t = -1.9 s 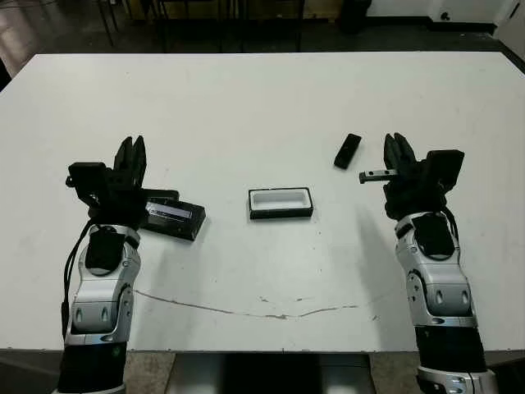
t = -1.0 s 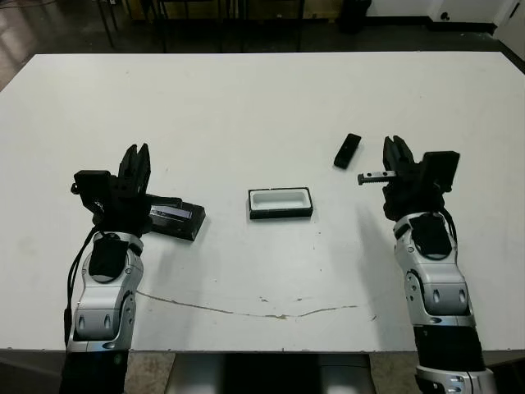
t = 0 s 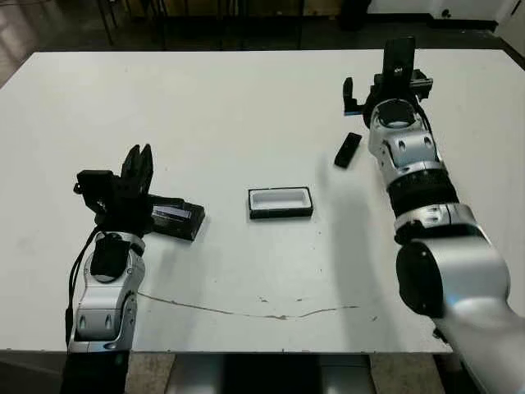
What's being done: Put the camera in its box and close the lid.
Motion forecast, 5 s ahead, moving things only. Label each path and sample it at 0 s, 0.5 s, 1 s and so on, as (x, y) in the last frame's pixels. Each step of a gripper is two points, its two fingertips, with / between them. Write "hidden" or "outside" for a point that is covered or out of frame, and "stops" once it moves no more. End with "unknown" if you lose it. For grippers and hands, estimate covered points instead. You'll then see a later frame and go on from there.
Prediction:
small black camera: (348, 151) (348, 151) hidden hidden hidden hidden hidden (351, 149) (363, 112) (355, 94) (329, 111)
left gripper: (138, 145)/(148, 144) (138, 147)/(148, 146) (139, 150)/(149, 149) (139, 155)/(149, 154) (137, 156)/(148, 155) (139, 157)/(149, 156) (140, 158)/(150, 157) (140, 158)/(151, 158) stops
right gripper: (349, 77)/(416, 70) (337, 88)/(398, 95) (328, 108)/(387, 115) (322, 129)/(378, 133) (320, 147)/(374, 152) (325, 149)/(375, 153) (335, 148)/(368, 153) (345, 148)/(361, 152) (354, 121)/(372, 122) (348, 108)/(369, 103) (331, 126)/(344, 113)

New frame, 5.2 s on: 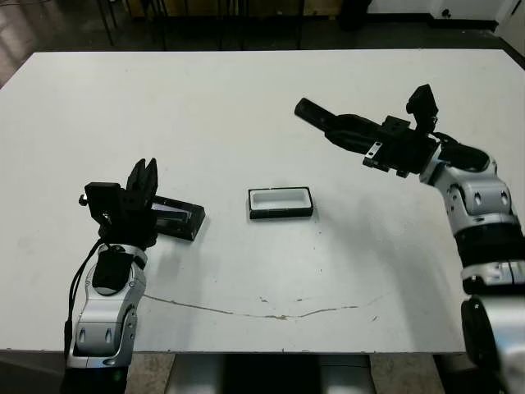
small black camera: (318, 117) (300, 154) (295, 176) (297, 190) (296, 193) (292, 190) (289, 194) (285, 197) (282, 198) stops
right gripper: (325, 133)/(334, 117) (312, 164)/(315, 144) (307, 185)/(309, 165) (310, 199)/(311, 180) (310, 202)/(310, 184) (307, 198)/(304, 179) (305, 200)/(300, 182) (301, 201)/(295, 184) (299, 202)/(290, 183) (299, 206)/(286, 182) (303, 202)/(284, 162)

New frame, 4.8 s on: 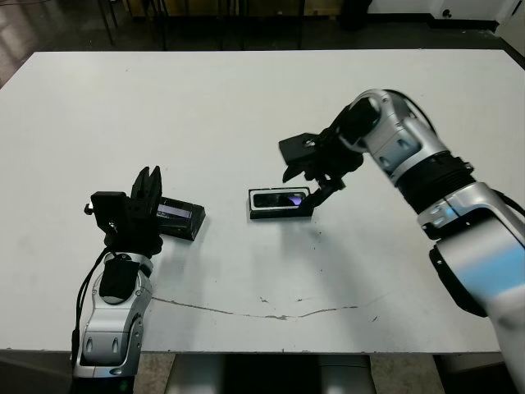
black box lid with label: (167, 217) (167, 217) (167, 217) (167, 217) (167, 217) (167, 217) (167, 217) (169, 215) (179, 207) (187, 209) (196, 201)
left gripper: (148, 167)/(158, 166) (147, 169)/(157, 168) (139, 164)/(150, 165) (133, 140)/(143, 146) (161, 156)/(162, 193) (164, 173)/(157, 233) (156, 179)/(149, 236) (155, 186)/(148, 225) (160, 192)/(154, 218) (163, 196)/(163, 226) (170, 192)/(173, 222)
right gripper: (299, 208)/(283, 181) (313, 184)/(304, 132) (347, 136)/(382, 99) (372, 148)/(383, 137) (376, 148)/(383, 142) (378, 150)/(384, 145) (375, 154)/(382, 148) (373, 159)/(380, 154) (373, 163)/(379, 158) (370, 166)/(376, 161) (367, 168)/(373, 162)

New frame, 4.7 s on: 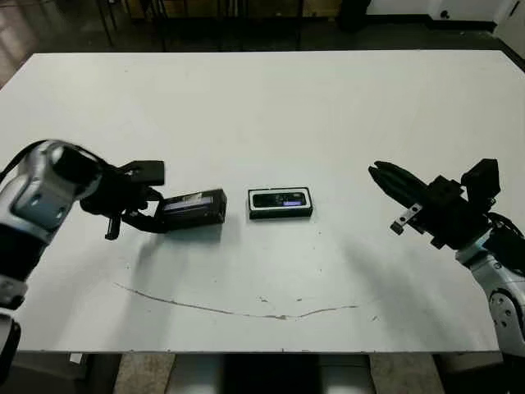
black box lid with label: (190, 210) (199, 194) (210, 183) (227, 188) (240, 188) (255, 189) (260, 185) (260, 181) (260, 180) (280, 190) (280, 194)
left gripper: (164, 198)/(167, 229) (174, 188)/(178, 217) (185, 182)/(191, 209) (200, 190)/(210, 216) (212, 191)/(221, 216) (227, 193)/(236, 219) (236, 193)/(246, 218) (243, 194)/(253, 218) (243, 192)/(254, 216) (244, 187)/(255, 210) (248, 176)/(255, 204)
right gripper: (368, 167)/(375, 162) (366, 168)/(372, 162) (365, 168)/(370, 163) (366, 168)/(372, 163) (365, 169)/(371, 164) (364, 170)/(371, 165) (364, 175)/(371, 170) (365, 176)/(371, 172) (364, 176)/(371, 171) (361, 178)/(367, 173) (361, 179)/(367, 174)

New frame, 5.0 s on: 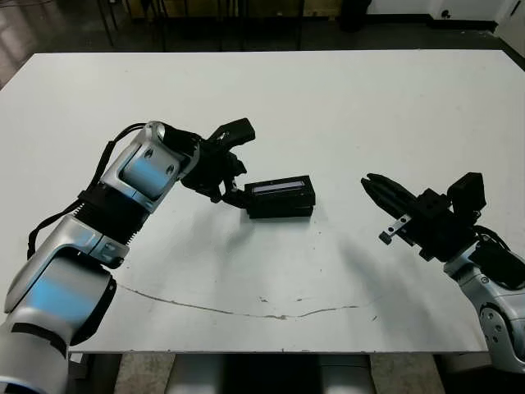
left gripper: (248, 176)/(255, 204) (242, 149)/(255, 191) (237, 121)/(255, 178) (235, 121)/(256, 166) (232, 122)/(257, 153) (230, 123)/(258, 140) (254, 160)/(271, 169) (276, 191)/(285, 195) (281, 197)/(291, 200) (226, 168)/(236, 170) (116, 125)/(128, 126)
right gripper: (361, 179)/(367, 174) (361, 181)/(367, 176) (360, 182)/(367, 177) (360, 184)/(366, 179) (360, 186)/(366, 180) (360, 187)/(366, 181) (361, 187)/(366, 181) (360, 188)/(366, 182) (359, 190)/(365, 185) (364, 181)/(371, 176) (378, 154)/(386, 151)

